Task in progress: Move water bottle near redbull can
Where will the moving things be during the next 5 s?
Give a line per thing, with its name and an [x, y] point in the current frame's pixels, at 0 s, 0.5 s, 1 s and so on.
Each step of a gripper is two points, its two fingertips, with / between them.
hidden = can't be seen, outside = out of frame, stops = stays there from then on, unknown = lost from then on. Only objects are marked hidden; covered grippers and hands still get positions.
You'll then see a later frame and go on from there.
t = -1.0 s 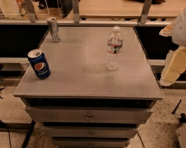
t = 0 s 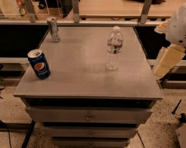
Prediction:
clear plastic water bottle: [114, 49] [114, 49] [114, 49] [114, 49] [114, 49] [114, 49] [113, 50] [112, 50] [108, 48] [97, 37] [88, 27]
robot gripper: [154, 77]/[155, 30] [137, 69]/[145, 30] [124, 60]/[137, 30] [117, 54]/[131, 31] [113, 52]/[125, 32] [110, 49]/[119, 33] [108, 48]/[114, 36] [106, 47]/[110, 38] [103, 45]/[107, 36] [92, 35]/[95, 26] [83, 24]/[86, 17]

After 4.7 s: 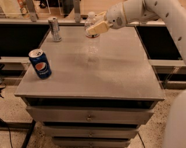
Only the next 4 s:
clear plastic water bottle: [92, 34] [86, 24] [82, 21] [80, 22] [76, 24] [73, 26] [69, 27] [67, 27] [66, 28]
robot gripper: [87, 31]/[91, 23] [80, 21]/[84, 14] [76, 18]/[80, 11] [74, 18]/[78, 11] [69, 20]/[74, 14] [66, 21]/[70, 16] [62, 22]/[67, 16] [60, 22]/[65, 16] [58, 23]/[63, 17]

